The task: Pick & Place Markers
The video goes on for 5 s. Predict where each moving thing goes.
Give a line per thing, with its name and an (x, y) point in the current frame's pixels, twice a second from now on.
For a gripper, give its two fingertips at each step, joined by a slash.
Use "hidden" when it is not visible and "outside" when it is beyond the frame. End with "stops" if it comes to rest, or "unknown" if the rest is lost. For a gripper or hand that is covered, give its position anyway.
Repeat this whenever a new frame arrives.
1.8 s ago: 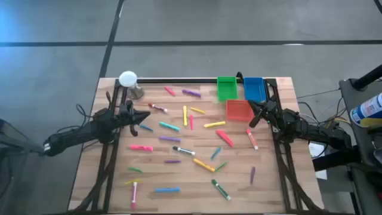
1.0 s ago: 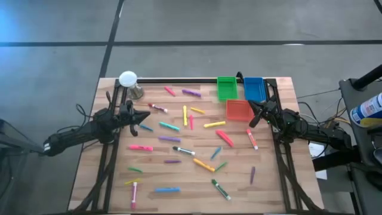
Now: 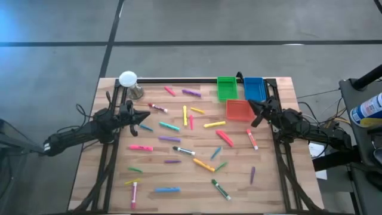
robot's right gripper: (248, 101)/(248, 101) (244, 118)/(244, 118) (233, 125)/(233, 125) (214, 127)/(214, 127) (210, 130)/(210, 130) (210, 124)/(210, 124) (209, 123)/(209, 122) (209, 124)/(209, 124) (219, 133)/(222, 130) (222, 139)/(226, 135) (224, 140)/(227, 138)

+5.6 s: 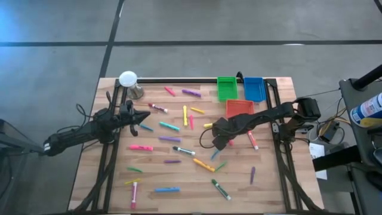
red highlighter: (224, 137) (224, 137) (221, 139) (229, 124) (238, 110) stops
robot's left gripper: (151, 115)/(151, 115) (151, 115)/(151, 115) (151, 115)/(151, 115) (151, 115)/(151, 115) (151, 115)/(151, 115) (151, 115)/(151, 115) (151, 114)/(151, 114) (150, 112)/(150, 112) (150, 107)/(150, 107) (150, 97)/(150, 97) (152, 97)/(152, 97)
robot's right gripper: (223, 138)/(224, 136) (222, 142)/(226, 139) (220, 139)/(221, 138) (238, 107)/(239, 105) (240, 107)/(240, 105) (241, 109)/(241, 106) (237, 106)/(237, 104) (223, 102)/(223, 102) (219, 97)/(219, 97) (216, 93)/(216, 93) (216, 93)/(216, 93)

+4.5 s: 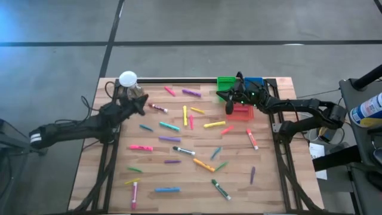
robot's left gripper: (150, 97)/(150, 97) (152, 97)/(152, 97) (163, 104)/(163, 104) (174, 116)/(174, 116) (173, 125)/(173, 127) (171, 125)/(172, 127) (171, 126)/(171, 128) stops

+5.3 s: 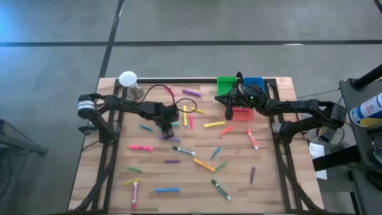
teal highlighter: (169, 127) (174, 121) (187, 119) (189, 121) (192, 121) (192, 121) (192, 121) (200, 118) (219, 112) (238, 105) (238, 109)
robot's left gripper: (170, 126)/(170, 128) (176, 119)/(177, 120) (188, 118)/(188, 120) (190, 120)/(190, 122) (190, 120)/(190, 122) (190, 120)/(190, 122) (190, 120)/(190, 122) (190, 118)/(191, 122) (191, 117)/(192, 122) (189, 116)/(190, 122) (186, 116)/(186, 121)
robot's right gripper: (214, 98)/(214, 98) (217, 104)/(217, 103) (208, 121)/(208, 116) (198, 122)/(197, 115) (197, 120)/(196, 118) (198, 123)/(198, 118) (197, 121)/(197, 118) (200, 119)/(200, 117) (231, 112)/(231, 110) (243, 106)/(244, 104) (241, 108)/(242, 106)

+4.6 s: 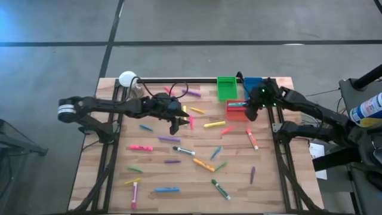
teal highlighter: (239, 105) (238, 110) (238, 113) stops
red crayon: (227, 130) (227, 130) (227, 130) (227, 130) (227, 130) (227, 130) (227, 130) hidden hidden hidden (230, 112)
robot's left gripper: (189, 116)/(189, 122) (186, 116)/(186, 121) (186, 116)/(186, 121) (183, 115)/(183, 116) (181, 112)/(181, 112) (179, 114)/(179, 114) stops
robot's right gripper: (243, 106)/(244, 104) (241, 108)/(243, 106) (244, 104)/(247, 100) (236, 111)/(236, 111) (227, 122)/(228, 120) (225, 131)/(225, 126) (224, 134)/(224, 129) (225, 133)/(224, 129) (223, 131)/(222, 129) (222, 132)/(221, 130) (224, 124)/(224, 122)

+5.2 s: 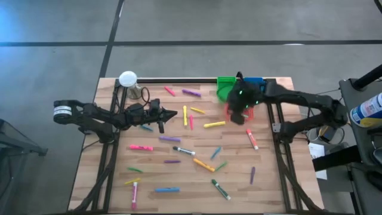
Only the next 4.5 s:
red crayon: (230, 112) (238, 104) (247, 97) (255, 90) hidden hidden hidden hidden hidden hidden
robot's left gripper: (177, 112)/(177, 112) (177, 112)/(177, 112) (178, 114)/(178, 114) (183, 113)/(183, 115) (177, 119)/(177, 120) (154, 126)/(155, 130) (152, 126)/(153, 130) (151, 129)/(151, 132) (156, 125)/(156, 126) (169, 111)/(169, 112)
robot's right gripper: (229, 108)/(229, 106) (251, 85)/(253, 84) (251, 85)/(253, 84) (250, 81)/(254, 79) (236, 92)/(237, 91) (233, 97)/(234, 95) (232, 96)/(233, 95) (232, 96)/(233, 94) (233, 98)/(234, 96) (232, 101)/(233, 100)

